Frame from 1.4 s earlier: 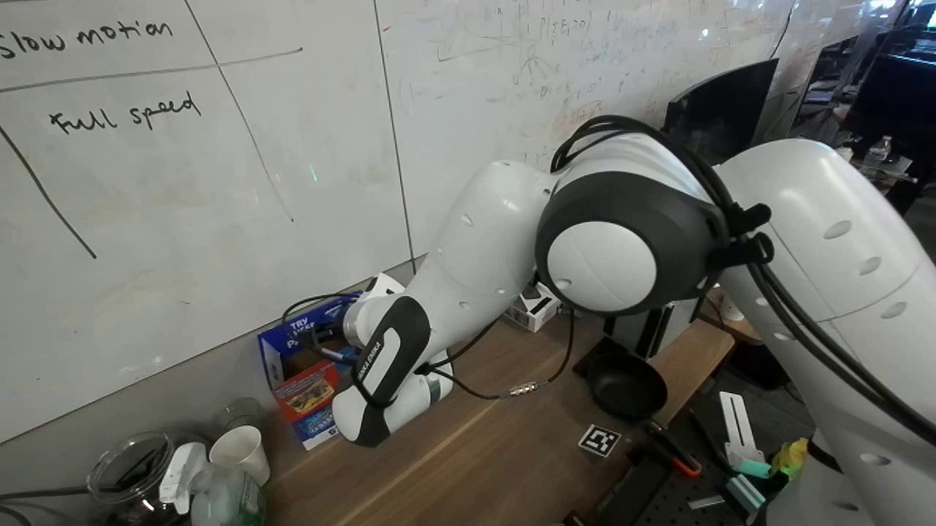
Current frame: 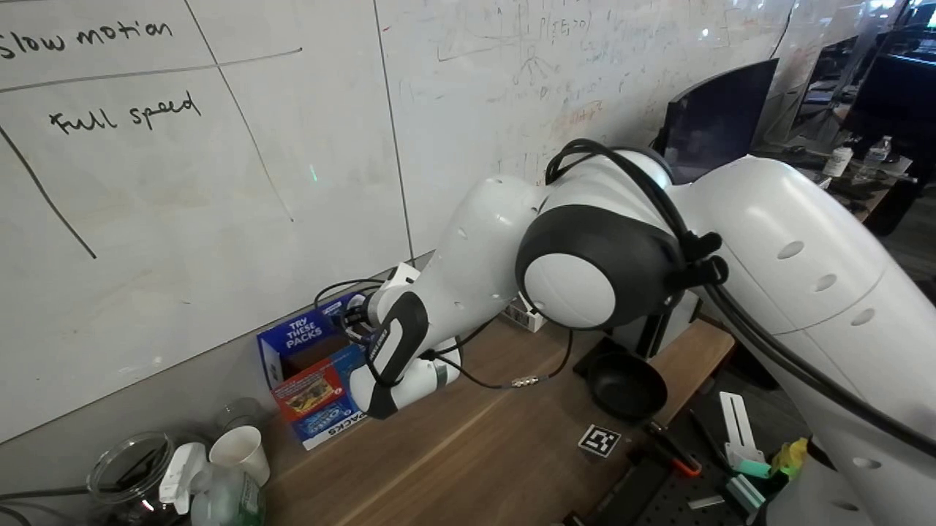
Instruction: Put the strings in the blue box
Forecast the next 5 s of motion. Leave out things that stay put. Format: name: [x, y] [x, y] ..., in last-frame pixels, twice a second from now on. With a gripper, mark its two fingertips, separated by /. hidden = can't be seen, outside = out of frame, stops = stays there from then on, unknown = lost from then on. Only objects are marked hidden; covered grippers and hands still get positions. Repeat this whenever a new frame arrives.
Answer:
gripper: [376, 304]/[340, 317] [370, 304]/[333, 317] [364, 308]/[327, 322] [359, 307]/[321, 321] [359, 309]/[321, 323] [353, 320]/[315, 336] [352, 321]/[315, 337] [398, 289]/[363, 307] [483, 284]/[453, 306] [564, 304]/[540, 328] [554, 294]/[531, 318]

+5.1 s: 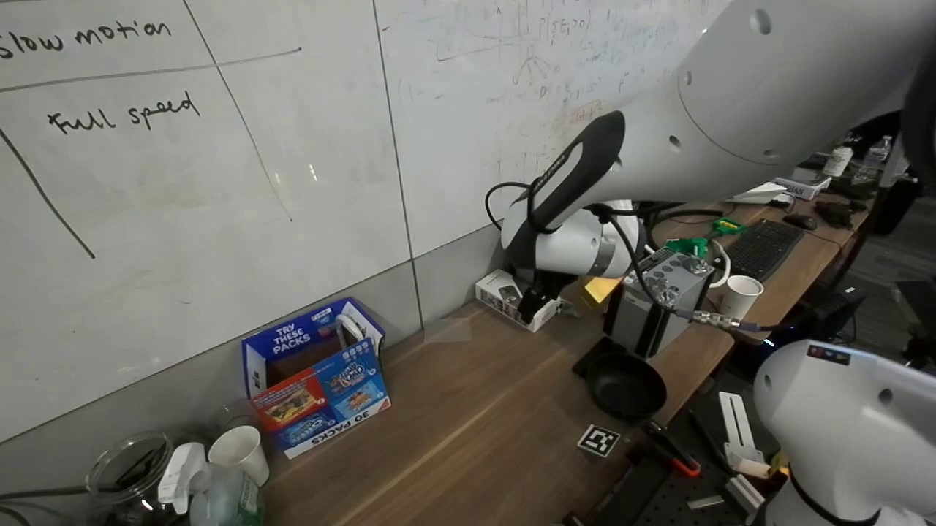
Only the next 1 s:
gripper: [551, 296]/[528, 319] [565, 293]/[536, 315] [603, 288]/[571, 312]

